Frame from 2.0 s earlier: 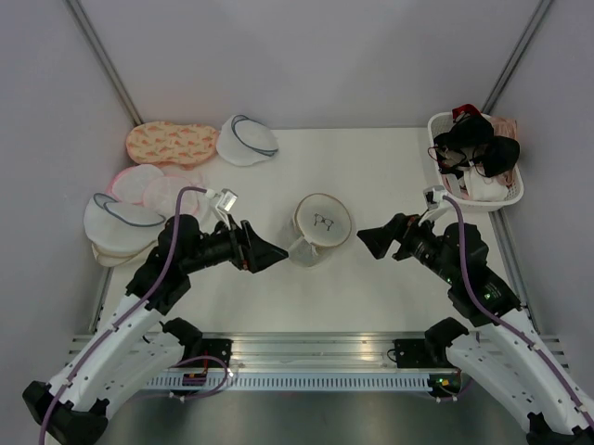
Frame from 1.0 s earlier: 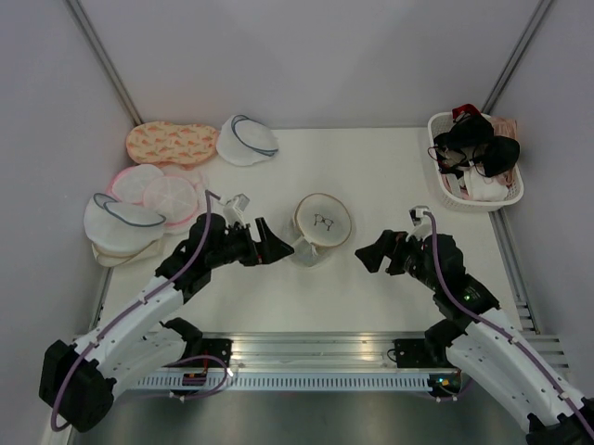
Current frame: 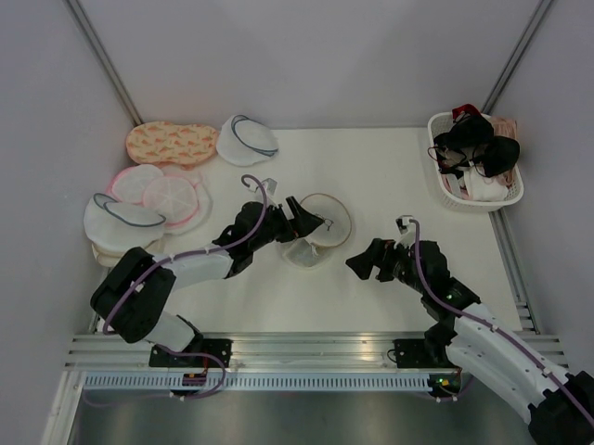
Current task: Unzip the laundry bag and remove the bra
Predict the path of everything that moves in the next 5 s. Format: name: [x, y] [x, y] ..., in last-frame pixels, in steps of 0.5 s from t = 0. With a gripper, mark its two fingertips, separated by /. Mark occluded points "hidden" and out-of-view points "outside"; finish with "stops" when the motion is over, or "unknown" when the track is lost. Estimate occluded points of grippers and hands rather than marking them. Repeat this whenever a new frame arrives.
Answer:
round white mesh laundry bag with beige zipper: [318, 229] [319, 231] [321, 233] [322, 235] [322, 235] [321, 236] [326, 236] [330, 235] [323, 244] [318, 243] [315, 238]
robot's left gripper: [301, 225]/[321, 220] [313, 226]/[313, 226] [313, 229]/[313, 229] [311, 233]/[311, 233] [312, 234]/[312, 234] [311, 233]/[311, 233] [318, 230]/[318, 230] [282, 233]/[306, 232] [276, 259]/[297, 249] [300, 258]/[312, 247] [308, 243]/[308, 243]
robot's right gripper: [347, 261]/[368, 259] [336, 262]/[356, 260] [326, 256]/[339, 253] [325, 255]/[336, 252] [319, 259]/[321, 259] [330, 260]/[330, 260] [362, 259]/[362, 259] [369, 250]/[369, 250] [312, 280]/[312, 280] [302, 276]/[302, 276] [310, 273]/[310, 273]

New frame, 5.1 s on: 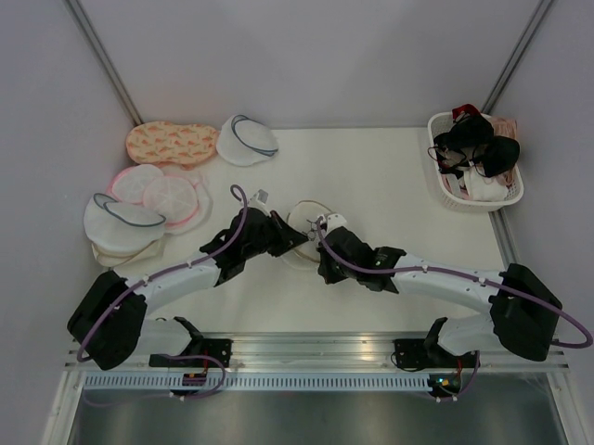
round white mesh laundry bag with beige zipper: [314, 236] [323, 229] [335, 220] [331, 228] [324, 235] [326, 235] [334, 231] [338, 228] [336, 232] [333, 255] [333, 254]
robot's left gripper: [306, 238]/[306, 238] [321, 239]/[321, 239] [308, 225]/[332, 226] [284, 254]/[305, 242] [305, 258]/[316, 241] [319, 243]/[319, 243] [322, 235]/[322, 235] [319, 235]/[334, 233] [280, 244]/[302, 235] [300, 249]/[315, 234] [315, 245]/[316, 244]
robot's right gripper: [321, 270]/[321, 270] [359, 251]/[359, 251] [365, 242]/[365, 242] [338, 265]/[338, 265] [310, 266]/[310, 266] [315, 268]/[315, 268] [353, 257]/[353, 257] [368, 248]/[368, 248] [348, 259]/[348, 259] [310, 273]/[310, 273] [311, 274]/[311, 274]

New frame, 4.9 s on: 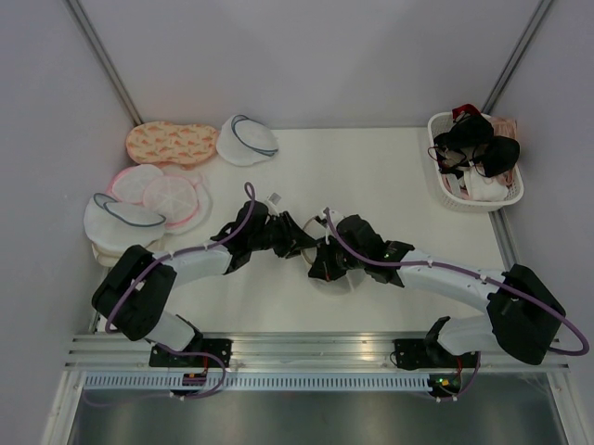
robot's left gripper: [313, 247]/[318, 243] [309, 239]/[309, 239] [297, 247]/[311, 236] [267, 239]/[285, 226] [255, 251]/[274, 237] [253, 254]/[272, 240] [252, 255]/[271, 242] [251, 258]/[270, 244] [251, 259]/[270, 245] [252, 258]/[272, 244] [274, 231]/[297, 222]
robot's right gripper: [310, 273]/[310, 273] [325, 278]/[325, 278] [353, 263]/[353, 263] [353, 259]/[379, 250] [331, 251]/[353, 241] [311, 238]/[333, 228] [305, 226]/[327, 219] [303, 225]/[324, 219] [306, 233]/[313, 230] [348, 212]/[348, 212] [374, 231]/[401, 237]

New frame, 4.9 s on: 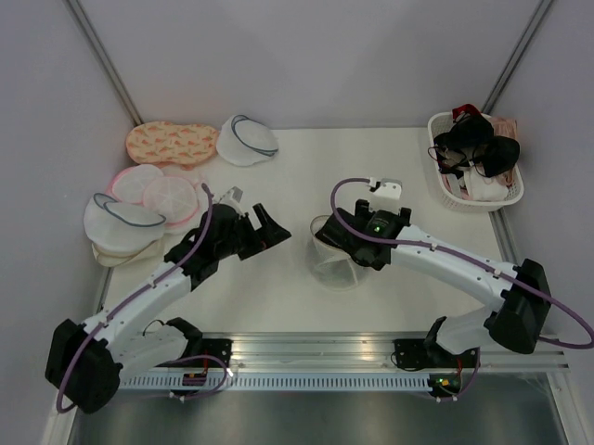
round white mesh laundry bag with beige zipper: [338, 251] [341, 248] [341, 248] [336, 244] [299, 224] [284, 235] [283, 240] [283, 239] [296, 237] [318, 245] [332, 252]
black bra with white tag: [334, 246] [331, 241] [331, 241] [329, 237] [289, 220] [282, 240] [284, 248] [286, 248] [299, 244] [328, 234] [363, 211]
robot's left gripper: [266, 244]/[289, 233] [294, 204]/[319, 201] [309, 228]/[323, 230] [314, 228]/[314, 228] [300, 194]/[300, 194] [286, 246]/[286, 246] [281, 241]/[281, 241] [283, 243]/[283, 243] [282, 240]/[282, 240] [281, 242]/[281, 242] [287, 245]/[287, 245]
robot's right gripper: [374, 225]/[401, 231] [384, 233]/[409, 240] [380, 234]/[403, 240] [377, 235]/[397, 240] [341, 233]/[360, 233] [301, 241]/[321, 238] [298, 253]/[314, 251] [283, 254]/[293, 254] [306, 245]/[306, 245] [338, 234]/[338, 234] [380, 214]/[380, 214]

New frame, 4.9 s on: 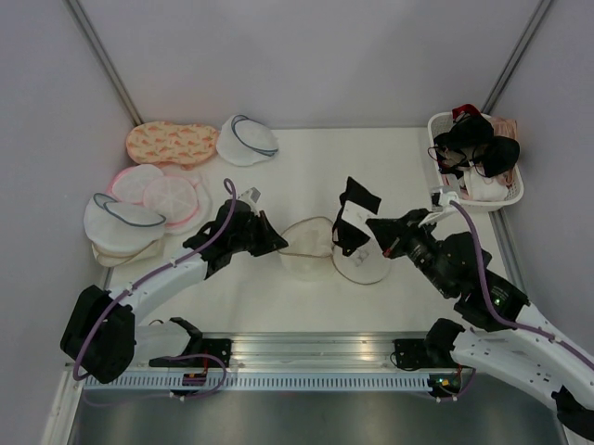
round white mesh laundry bag with beige zipper: [332, 251] [330, 258] [326, 261] [320, 266] [315, 270] [315, 270] [313, 271] [312, 271] [312, 271] [310, 269] [303, 265]
black bra with white tag: [355, 216] [419, 172] [463, 158] [473, 156] [476, 156] [476, 158] stops
robot's left gripper: [287, 243]/[287, 243] [285, 257]/[285, 257] [283, 258]/[283, 258] [279, 262]/[279, 262] [274, 258]/[274, 258] [272, 259]/[272, 259] [268, 260]/[268, 260] [269, 264]/[269, 264] stops
robot's right gripper: [369, 218]/[369, 218] [414, 167]/[414, 167] [470, 143]/[470, 143] [480, 146]/[480, 146] [468, 141]/[468, 141] [446, 130]/[469, 147] [385, 204]/[404, 213] [349, 274]/[361, 278] [336, 290]/[354, 295] [343, 296]/[356, 302] [341, 282]/[341, 282]

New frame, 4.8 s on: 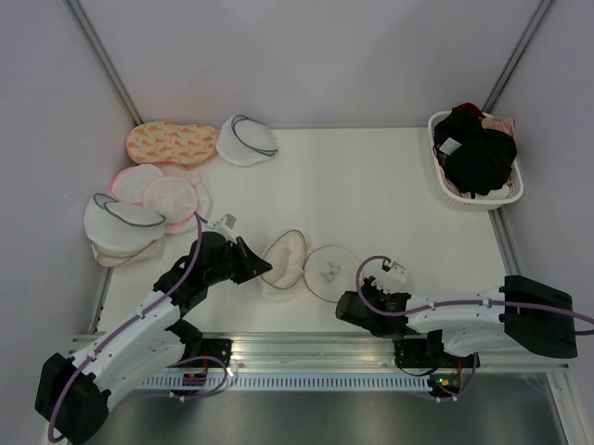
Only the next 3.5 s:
round white mesh laundry bag with beige zipper: [309, 267] [291, 260] [287, 266] [285, 268] [283, 270] [284, 273] stops
robot's left gripper: [270, 266]/[270, 266] [270, 266]/[272, 265] [253, 260]/[268, 247] [253, 264]/[267, 248] [261, 267]/[275, 252] [270, 258]/[270, 258] [271, 264]/[271, 264] [273, 266]/[273, 266]
robot's right gripper: [352, 295]/[352, 295] [294, 252]/[294, 252] [279, 261]/[279, 261] [269, 279]/[269, 279] [267, 288]/[267, 288] [261, 297]/[277, 270] [339, 239]/[372, 230] [365, 249]/[394, 244]

